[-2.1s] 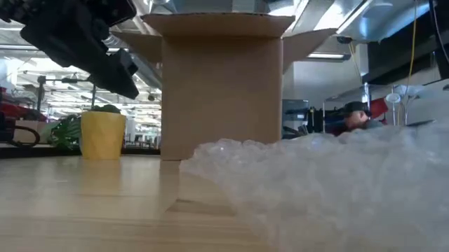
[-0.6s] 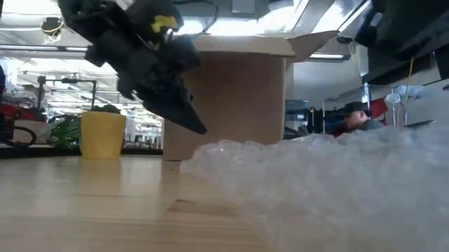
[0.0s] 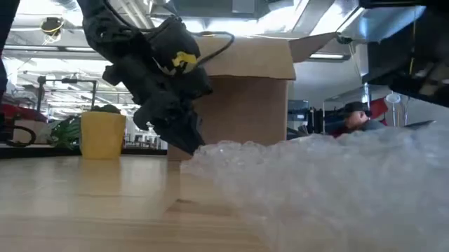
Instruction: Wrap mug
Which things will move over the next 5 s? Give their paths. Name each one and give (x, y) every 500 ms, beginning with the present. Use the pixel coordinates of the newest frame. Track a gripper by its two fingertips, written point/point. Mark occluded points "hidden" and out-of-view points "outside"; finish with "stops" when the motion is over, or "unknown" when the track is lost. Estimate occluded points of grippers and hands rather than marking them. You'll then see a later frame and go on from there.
bubble wrap sheet: (340, 185) (344, 169) (328, 177) (314, 184) (308, 185) (301, 190) (265, 187) (228, 183) (228, 183) (226, 188) (224, 184)
left gripper: (198, 155)/(205, 150) (189, 161)/(202, 157) (172, 171)/(183, 167) (161, 167)/(171, 164) (181, 112)/(187, 109) (173, 135)/(177, 132) (132, 170)/(138, 167) (138, 156)/(145, 153) (145, 166)/(150, 163) (124, 169)/(131, 167) (110, 163)/(117, 161)
right gripper: outside outside outside outside outside outside (382, 153)/(376, 149) (383, 106)/(379, 102) outside outside outside

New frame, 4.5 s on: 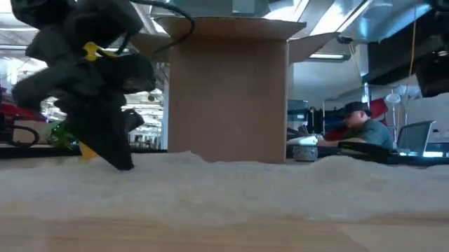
yellow mug: (102, 135) (102, 135) (102, 135) (102, 135) (102, 135) (102, 135) (102, 135) (102, 135) (100, 131) (101, 118) (102, 98)
bubble wrap sheet: (226, 188) (224, 184) (222, 181) stops
left gripper: (124, 169)/(131, 167) (110, 163)/(117, 161) (96, 158)/(102, 155) (92, 143)/(97, 140) (103, 116)/(108, 114) (114, 89)/(118, 87) (111, 108)/(118, 106) (108, 122)/(113, 118) (107, 121)/(110, 117) (102, 101)/(106, 96) (93, 71)/(100, 66)
right gripper: outside outside outside (409, 136)/(410, 134) (374, 104)/(388, 108) (338, 72)/(365, 81) stops

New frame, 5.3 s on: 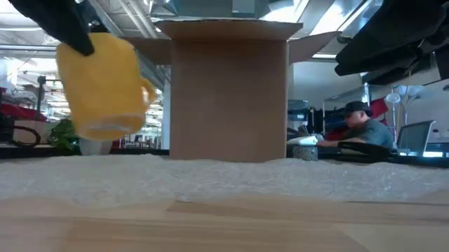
yellow mug: (103, 87) (179, 86) (229, 96) (237, 103) (244, 109) (244, 117) (244, 122) stops
bubble wrap sheet: (221, 178) (221, 178) (221, 178) (221, 178) (221, 178) (222, 176) (223, 174) (223, 174) (223, 174) (225, 175) (240, 176)
left gripper: (88, 54)/(96, 48) (163, 60)/(169, 52) (212, 70)/(217, 62) (219, 77)/(223, 69) (225, 84)/(229, 76) (218, 95)/(227, 84) (224, 88)/(234, 78) (250, 54)/(254, 49) (151, 75)/(162, 72) (46, 162)/(81, 164) (66, 164)/(100, 168)
right gripper: (337, 71)/(364, 81) (337, 57)/(357, 69) (335, 22)/(338, 38) outside outside outside outside outside (402, 119)/(405, 117) (436, 160)/(431, 154) outside

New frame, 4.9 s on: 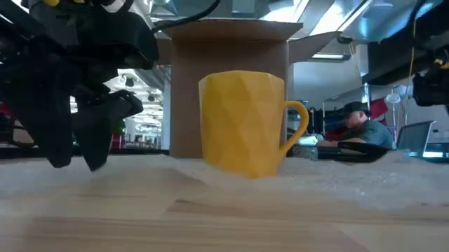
yellow mug: (247, 123) (247, 123) (247, 123) (254, 124) (265, 125) (280, 125) (308, 126) (334, 126) (348, 123) (338, 118) (358, 117)
bubble wrap sheet: (235, 177) (258, 172) (290, 155) (306, 143) (308, 138) (310, 135) (311, 140) (314, 144) (318, 148) (314, 154) (323, 148)
left gripper: (60, 166)/(95, 169) (89, 158)/(120, 162) (126, 145)/(152, 151) (164, 141)/(183, 144) (201, 145)/(211, 144) (236, 150)/(239, 144) (263, 153)/(268, 149) (285, 153)/(293, 150) (283, 131)/(297, 124) (289, 90)/(296, 87) (297, 116)/(304, 114)
right gripper: outside (414, 137)/(408, 133) (391, 111)/(386, 108) (353, 93)/(348, 89) (316, 90)/(311, 86) (290, 88)/(286, 85) (311, 92)/(306, 88) (331, 95)/(326, 92) (343, 97)/(337, 94) (340, 94)/(335, 91) (350, 94)/(345, 91)

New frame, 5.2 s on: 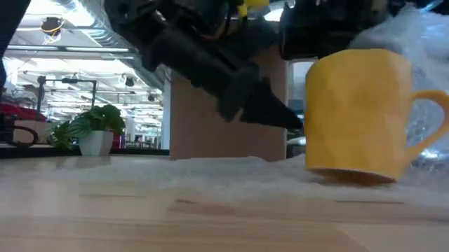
yellow mug: (366, 116) (376, 115) (375, 116) (369, 118) (362, 119) (363, 123) (365, 126) stops
left gripper: (300, 127)/(307, 125) (291, 76)/(293, 71) (291, 77)/(289, 73) (313, 102)/(304, 100) (324, 110)/(313, 108) (327, 120)/(316, 117) (331, 130)/(319, 125) (329, 138)/(318, 131) stops
right gripper: (354, 94)/(349, 91) (361, 91)/(356, 87) (363, 95)/(357, 92) (359, 101)/(353, 97) (349, 101)/(343, 98) (348, 106)/(343, 103) (348, 111)/(342, 108) (346, 113)/(341, 110) (347, 109)/(339, 106) (346, 101)/(333, 95) (341, 84)/(315, 70)

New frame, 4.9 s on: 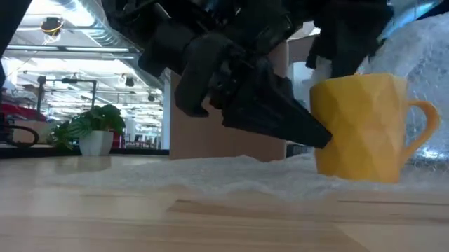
left gripper: (328, 141)/(317, 133) (328, 140)/(317, 133) (324, 142)/(316, 134) (322, 143)/(315, 135) (321, 144)/(315, 136) (319, 142)/(313, 134) (314, 125)/(308, 119) (308, 108)/(304, 104) (306, 95)/(302, 92) (306, 85)/(303, 82) (306, 76)/(303, 71)
right gripper: (340, 84)/(314, 70) (347, 85)/(319, 72) (347, 103)/(331, 96) (347, 96)/(334, 83) (347, 70)/(333, 47) (347, 50)/(331, 18) outside outside outside outside outside

